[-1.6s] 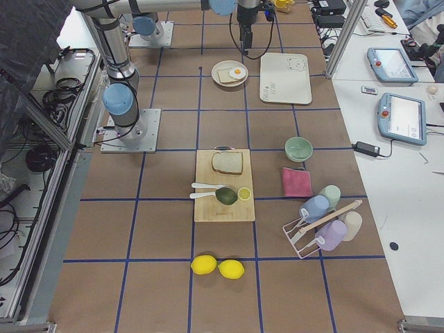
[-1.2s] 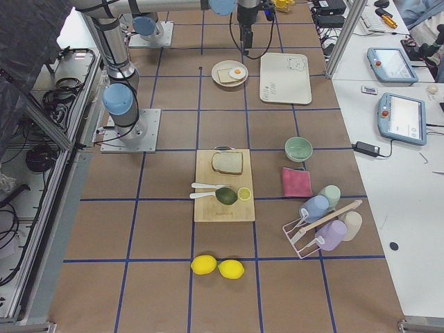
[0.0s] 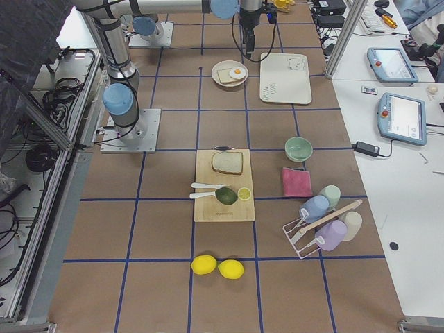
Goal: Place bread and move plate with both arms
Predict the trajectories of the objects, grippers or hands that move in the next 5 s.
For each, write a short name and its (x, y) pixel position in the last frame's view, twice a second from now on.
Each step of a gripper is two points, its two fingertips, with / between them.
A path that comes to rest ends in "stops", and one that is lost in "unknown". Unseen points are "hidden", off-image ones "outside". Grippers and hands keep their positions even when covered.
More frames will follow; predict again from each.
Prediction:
robot's right gripper: (245, 45)/(248, 58) (246, 44)/(248, 57) (245, 45)/(247, 58) (246, 45)/(248, 58) (246, 47)/(248, 60) (246, 73)/(246, 86) (243, 115)/(243, 127) (233, 138)/(233, 149) (228, 147)/(228, 155) (226, 151)/(226, 157) (224, 156)/(224, 159)

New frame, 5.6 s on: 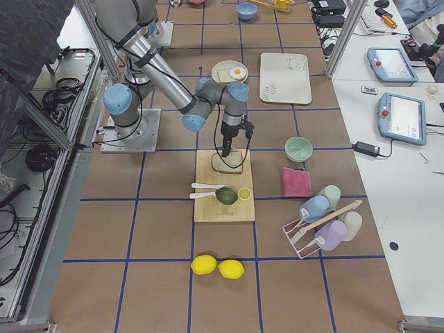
bread slice with brown crust: (228, 162) (228, 159) (229, 155) (236, 138) (246, 116) (249, 98) (242, 86) (236, 74) (232, 68) stops
robot's right gripper: (224, 156)/(224, 158) (225, 154)/(225, 156) (226, 148)/(226, 149) (231, 139)/(231, 140) (238, 120)/(238, 121) (253, 82)/(253, 83) (242, 57)/(241, 58) (232, 56)/(232, 57) (230, 60)/(229, 61) (232, 58)/(231, 62) (246, 52)/(247, 64)

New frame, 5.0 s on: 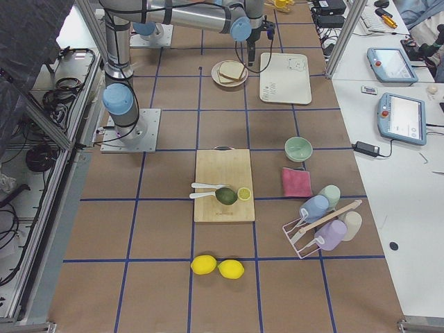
robot's left gripper: outside outside/(234, 1) outside/(236, 5) (240, 13)/(241, 22) (241, 31)/(241, 39) (239, 46)/(239, 53) (237, 55)/(237, 58) (237, 56)/(236, 60) (233, 60)/(232, 63) (232, 62)/(231, 64) (234, 59)/(234, 59)
robot's right gripper: (248, 53)/(248, 64) (265, 60)/(267, 74) (268, 55)/(268, 69) (265, 50)/(265, 65) stops

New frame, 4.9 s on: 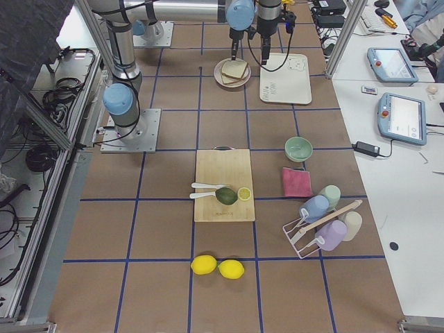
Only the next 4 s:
bread slice with brown crust: (234, 69) (239, 63) (258, 62) (278, 61) (291, 63) (291, 66) (290, 68) stops
round cream plate: (232, 73) (237, 67) (256, 65) (277, 65) (290, 68) (291, 70) stops
pale bread slice: (231, 76) (236, 70) (255, 69) (276, 68) (289, 71) (290, 73) stops
robot's left gripper: (233, 61)/(233, 61) (238, 53)/(238, 53) (253, 45)/(253, 45) (275, 48)/(275, 48) (284, 55)/(284, 56) (283, 56)/(285, 58) (279, 39)/(285, 44) (269, 13)/(273, 20) (252, 2)/(255, 10)
robot's right gripper: (264, 50)/(264, 65) (264, 50)/(264, 64) (262, 48)/(263, 62) (260, 43)/(262, 57) (259, 43)/(261, 56) (259, 45)/(261, 59) (262, 45)/(263, 58) (262, 41)/(264, 55) (253, 34)/(255, 48)

